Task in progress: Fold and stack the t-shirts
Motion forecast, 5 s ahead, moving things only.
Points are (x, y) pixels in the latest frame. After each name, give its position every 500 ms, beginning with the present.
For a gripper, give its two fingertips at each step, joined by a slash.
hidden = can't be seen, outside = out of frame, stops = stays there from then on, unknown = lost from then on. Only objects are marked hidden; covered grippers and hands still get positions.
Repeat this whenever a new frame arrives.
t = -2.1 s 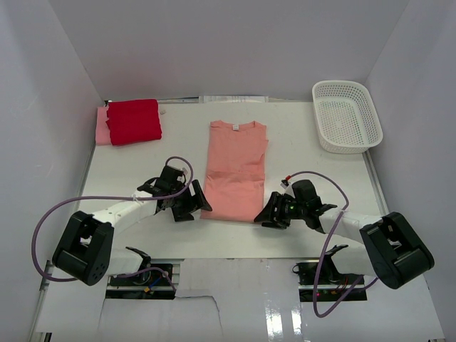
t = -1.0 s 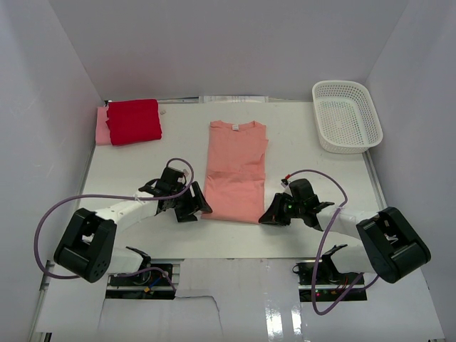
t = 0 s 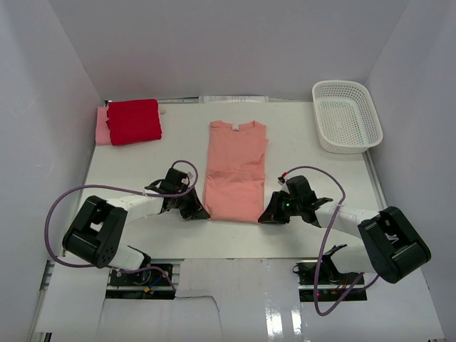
salmon pink t-shirt: (235, 172) (236, 177) (236, 174) (236, 165) (236, 157) (236, 151) (236, 148) (238, 140) stops
robot's left gripper: (209, 217)/(209, 217) (208, 222)/(208, 222) (212, 209)/(212, 209) (209, 187)/(209, 187) (212, 158)/(212, 158) (215, 135)/(215, 135) (218, 123)/(218, 123) (223, 109)/(223, 109) (226, 117)/(226, 117) (228, 114)/(229, 114) (222, 123)/(233, 115)
robot's right gripper: (259, 220)/(259, 220) (259, 225)/(260, 225) (257, 216)/(257, 216) (256, 196)/(257, 196) (257, 175)/(257, 175) (260, 156)/(260, 156) (263, 140)/(263, 141) (266, 127)/(266, 127) (268, 130)/(268, 131) (268, 130)/(269, 130) (264, 127)/(272, 132)

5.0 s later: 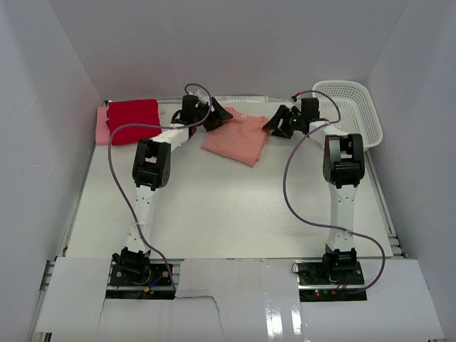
salmon pink t-shirt: (237, 137) (235, 138) (233, 140) (232, 146) (238, 172) (239, 193) stops
robot's left gripper: (222, 123)/(232, 116) (213, 132)/(225, 124) (211, 140)/(224, 132) (210, 149)/(223, 141) (217, 176)/(232, 169) (210, 201)/(227, 194) (207, 198)/(225, 191) (205, 168)/(221, 165) (209, 165)/(223, 164) (209, 169)/(222, 168) (212, 172)/(223, 172)
robot's right gripper: (264, 127)/(272, 133) (260, 132)/(269, 135) (251, 137)/(259, 139) (252, 148)/(254, 149) (251, 168)/(253, 169) (260, 199)/(264, 199) (261, 190)/(271, 191) (266, 187)/(277, 186) (263, 182)/(275, 180) (266, 182)/(269, 182) (266, 182)/(269, 181)

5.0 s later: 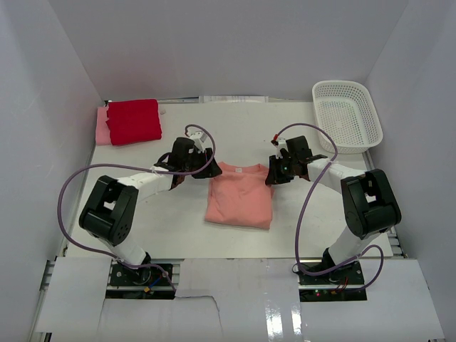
salmon pink t-shirt: (239, 196) (239, 196) (239, 193) (236, 191) (234, 190) stops
robot's left gripper: (212, 172)/(223, 172) (220, 171)/(220, 171) (218, 168)/(218, 168) (210, 168)/(210, 168) (195, 171)/(211, 166) (202, 154)/(216, 151) (227, 178)/(237, 175) (229, 181)/(238, 178) (228, 184)/(237, 180) (225, 176)/(236, 172) (200, 178)/(217, 174)
robot's right gripper: (266, 182)/(269, 181) (267, 182)/(267, 182) (265, 176)/(266, 176) (263, 174)/(264, 174) (260, 171)/(268, 170) (259, 181)/(259, 181) (243, 203)/(243, 203) (240, 219)/(240, 219) (240, 212)/(240, 212) (242, 205)/(242, 205) (244, 202)/(247, 201)

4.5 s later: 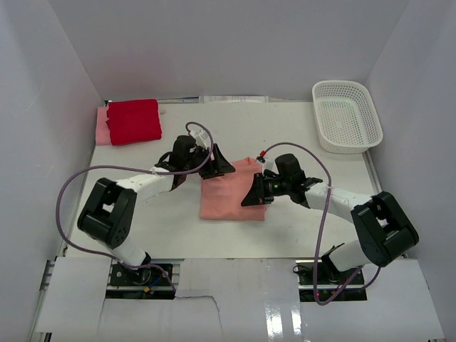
salmon pink t-shirt: (232, 190) (232, 190) (232, 189) (232, 189) (234, 186) (227, 174) (214, 153) (194, 128) (175, 118) (162, 109) (142, 110)
robot's left gripper: (224, 174)/(235, 169) (199, 178)/(216, 175) (191, 180)/(209, 178) (198, 178)/(213, 176) (215, 172)/(215, 172) (197, 152)/(197, 152) (198, 134)/(198, 134) (173, 112)/(173, 112) (155, 103)/(155, 103) (149, 87)/(149, 87) (122, 90)/(122, 90)
robot's right gripper: (242, 204)/(242, 204) (244, 202)/(247, 201) (244, 202)/(248, 201) (245, 201)/(249, 200) (246, 201)/(251, 201) (247, 199)/(252, 198) (249, 199)/(253, 198) (250, 200)/(255, 199) (249, 203)/(254, 202) stops

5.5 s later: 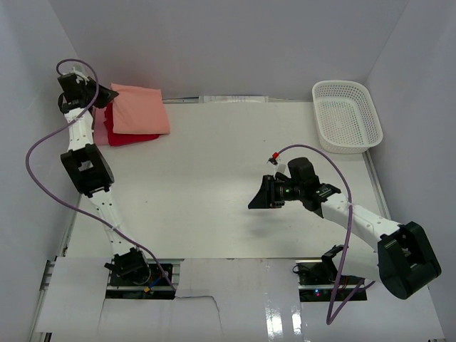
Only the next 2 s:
robot's left gripper: (116, 93)/(116, 93) (104, 94)/(107, 90) (100, 97)/(108, 86) (137, 124)/(151, 111) (131, 158)/(150, 147)
robot's right gripper: (248, 206)/(253, 206) (248, 207)/(253, 206) (248, 207)/(253, 207) (243, 185)/(257, 182) (250, 167)/(268, 161)

